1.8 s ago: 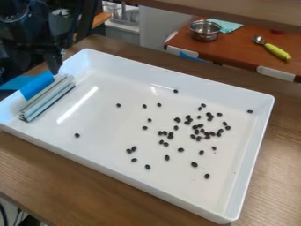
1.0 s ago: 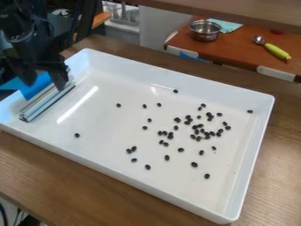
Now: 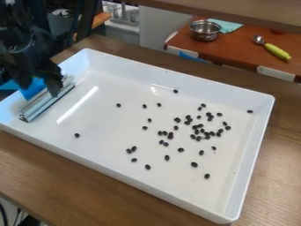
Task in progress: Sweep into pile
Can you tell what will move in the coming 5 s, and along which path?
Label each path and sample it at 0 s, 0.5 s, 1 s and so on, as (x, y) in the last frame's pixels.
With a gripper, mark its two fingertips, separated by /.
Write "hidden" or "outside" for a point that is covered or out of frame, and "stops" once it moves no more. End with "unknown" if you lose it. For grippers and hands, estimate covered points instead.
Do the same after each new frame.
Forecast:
silver metal bar: (47, 98) (47, 98) (51, 100) (61, 106) (70, 111) (101, 125) (134, 143) (152, 141) (163, 126) (174, 111) (157, 103)
black beans: (183, 132) (183, 132) (183, 132) (183, 132) (184, 133) (185, 133) (187, 136) (192, 141) (200, 145) (207, 148) (208, 149)
black robot gripper: (25, 90)/(55, 97) (27, 95)/(49, 102) (33, 100)/(49, 107) (44, 106)/(59, 113) (55, 112)/(68, 118) (83, 128)/(98, 135) (115, 149)/(130, 157) (134, 146)/(151, 154) (146, 129)/(164, 135) (158, 112)/(177, 116) (141, 105)/(159, 109)

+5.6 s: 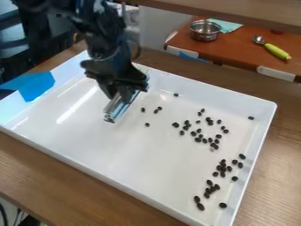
silver metal bar: (128, 95) (140, 101) (151, 107) (166, 114) (191, 122) (212, 127) (195, 109) (179, 91) (163, 73) (159, 84) (156, 95)
black beans: (208, 149) (211, 147) (213, 145) (216, 143) (222, 144) (231, 149) (232, 149) stops
white plastic tray: (143, 134) (143, 132) (144, 130) stops
black robot gripper: (112, 99)/(127, 103) (125, 105)/(140, 110) (137, 111)/(152, 117) (153, 119)/(168, 126) (179, 127)/(195, 136) (200, 131)/(218, 141) (182, 114)/(199, 121) (163, 97)/(180, 102) (144, 79)/(161, 83) (143, 89)/(158, 94) (141, 99)/(156, 105)

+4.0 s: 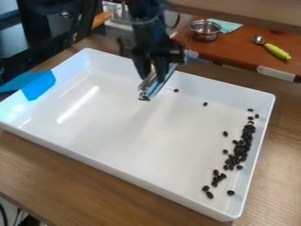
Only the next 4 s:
silver metal bar: (163, 73) (159, 84) (156, 95) (169, 104) (194, 111) (219, 119) (222, 104) (178, 85) (106, 78)
black robot gripper: (144, 79)/(161, 83) (143, 89)/(158, 94) (141, 99)/(156, 105) (156, 108)/(171, 114) (182, 117)/(197, 123) (207, 126)/(224, 132) (210, 110)/(228, 114) (163, 89)/(180, 92) (89, 80)/(103, 84)

